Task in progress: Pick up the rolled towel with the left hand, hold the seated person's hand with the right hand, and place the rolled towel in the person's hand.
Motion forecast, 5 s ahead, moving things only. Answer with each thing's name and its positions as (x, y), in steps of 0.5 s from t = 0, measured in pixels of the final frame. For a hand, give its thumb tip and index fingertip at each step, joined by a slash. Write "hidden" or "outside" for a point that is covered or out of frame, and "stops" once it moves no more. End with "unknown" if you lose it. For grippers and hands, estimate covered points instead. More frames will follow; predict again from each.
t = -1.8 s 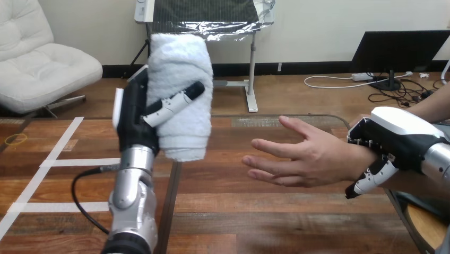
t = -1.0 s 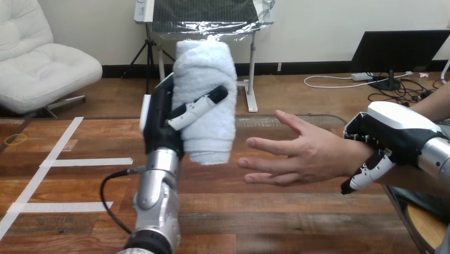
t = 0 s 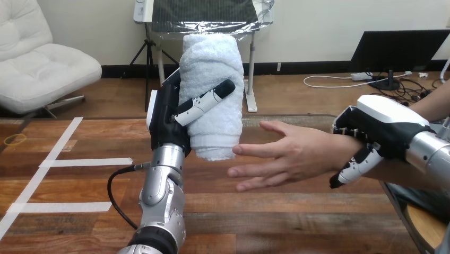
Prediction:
rolled white towel: (212, 96) (215, 97) (217, 98) (221, 98) (224, 98) (226, 98) stops
left robot hand: (231, 84)/(207, 62) (234, 85)/(209, 63) (236, 86)/(212, 64) (240, 88)/(215, 65) (243, 90)/(219, 67) (245, 91)/(221, 67) stops
right robot hand: (332, 185)/(335, 131) (323, 181)/(326, 128) (314, 178)/(316, 125) (309, 178)/(311, 124) (304, 177)/(306, 123) stops
human hand: (260, 123)/(233, 149) (252, 123)/(223, 146) (244, 123)/(212, 142) (241, 123)/(208, 138) (238, 123)/(204, 135) (239, 123)/(208, 134) (240, 123)/(210, 134) stops

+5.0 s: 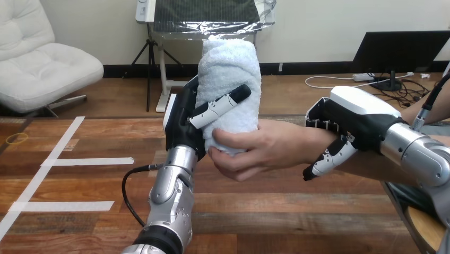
rolled white towel: (229, 98) (229, 97) (229, 96) (230, 94) (234, 88) (238, 83) (240, 83) (244, 81) (250, 82) (255, 84) (258, 91)
left robot hand: (248, 90)/(224, 67) (248, 89)/(223, 67) (247, 88)/(223, 66) (247, 83)/(225, 64) (246, 74)/(229, 59) (246, 66)/(232, 55) (246, 65)/(234, 54) (246, 59)/(238, 50) (234, 50)/(243, 46) (222, 44)/(246, 45) (221, 44)/(247, 45)
right robot hand: (305, 176)/(307, 124) (305, 176)/(307, 124) (302, 174)/(304, 124) (299, 172)/(300, 124) (297, 168)/(298, 122) (296, 165)/(299, 120) (296, 163)/(299, 120) (296, 153)/(301, 114) (300, 144)/(302, 108) (304, 140)/(306, 104) (306, 138)/(307, 102)
human hand: (242, 123)/(213, 133) (241, 122)/(212, 132) (242, 122)/(213, 132) (244, 120)/(216, 130) (249, 115)/(220, 125) (253, 111)/(225, 121) (254, 111)/(226, 120) (258, 110)/(230, 120) (262, 111)/(233, 121) (265, 114)/(237, 125) (268, 121)/(238, 131)

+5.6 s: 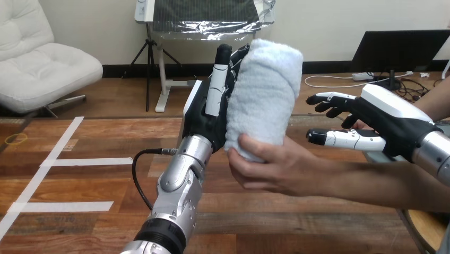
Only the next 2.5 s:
rolled white towel: (264, 100) (264, 105) (264, 109) (263, 110) (263, 112) (262, 116)
left robot hand: (224, 46)/(249, 46) (223, 45)/(249, 46) (221, 45)/(249, 46) (210, 43)/(239, 45) (191, 43)/(222, 44) (184, 44)/(215, 44)
human hand: (270, 131)/(240, 139) (270, 136)/(240, 143) (269, 139)/(240, 146) (269, 139)/(239, 147) (269, 140)/(240, 148) (268, 144)/(239, 151)

